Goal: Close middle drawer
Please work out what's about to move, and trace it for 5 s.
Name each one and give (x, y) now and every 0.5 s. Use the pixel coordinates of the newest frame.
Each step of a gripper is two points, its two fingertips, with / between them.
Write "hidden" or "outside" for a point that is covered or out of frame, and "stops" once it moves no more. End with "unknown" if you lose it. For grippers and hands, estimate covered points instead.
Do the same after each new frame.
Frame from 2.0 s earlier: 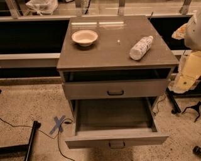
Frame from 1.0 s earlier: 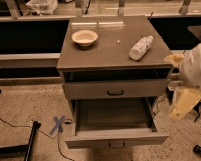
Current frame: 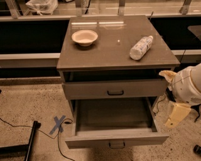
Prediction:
gray drawer with black handle: (115, 122) (115, 122) (115, 122) (115, 122) (115, 122) (115, 122) (115, 122) (115, 121) (115, 117) (114, 113) (114, 111)
white gripper with yellow fingers: (160, 73)/(167, 126) (152, 90)/(161, 136) (141, 107)/(152, 150) (139, 110)/(148, 150) (137, 112)/(143, 149) (133, 115)/(137, 147) (129, 118)/(130, 146) (127, 119)/(127, 140) (126, 114)/(126, 134) (125, 108)/(125, 128) (126, 108)/(126, 128)

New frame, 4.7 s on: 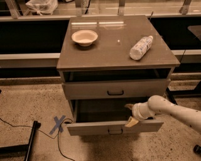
gray drawer with black handle: (114, 112) (114, 111) (114, 111) (114, 111) (114, 111) (114, 111) (114, 110) (113, 104) (113, 104) (112, 103) (112, 101)
white gripper with yellow fingers: (125, 106)/(125, 126) (126, 109)/(126, 129) (127, 117)/(127, 133) (128, 128)/(129, 137) (130, 139)/(130, 142) (130, 137)/(130, 140) (128, 131)/(128, 133) (126, 125)/(126, 127) (125, 123)/(125, 125) (124, 121)/(124, 122) (123, 118)/(123, 120)

